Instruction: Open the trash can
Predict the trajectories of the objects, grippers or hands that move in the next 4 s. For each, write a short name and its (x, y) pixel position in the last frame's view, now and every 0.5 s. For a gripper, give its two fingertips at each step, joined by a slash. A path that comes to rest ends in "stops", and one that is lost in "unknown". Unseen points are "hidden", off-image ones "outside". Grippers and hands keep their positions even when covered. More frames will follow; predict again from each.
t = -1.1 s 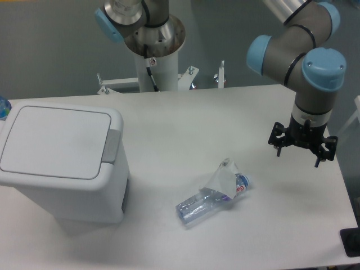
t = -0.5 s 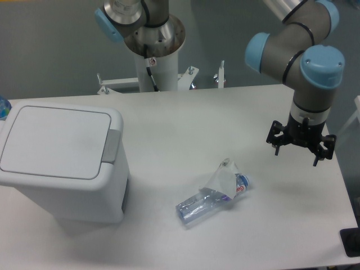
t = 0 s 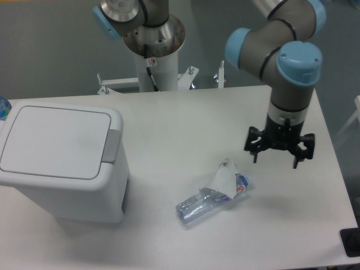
white trash can lid: (55, 142) (55, 142) (55, 142) (55, 142) (55, 142) (51, 139) (18, 119) (8, 117) (7, 119)
gripper: (295, 164)/(259, 158) (253, 169)/(216, 168) (223, 162)/(182, 158) (161, 153)/(120, 142) (155, 157)/(115, 146) (156, 158)/(117, 147) (157, 158)/(117, 148) (159, 158)/(119, 148) (207, 157)/(166, 150)

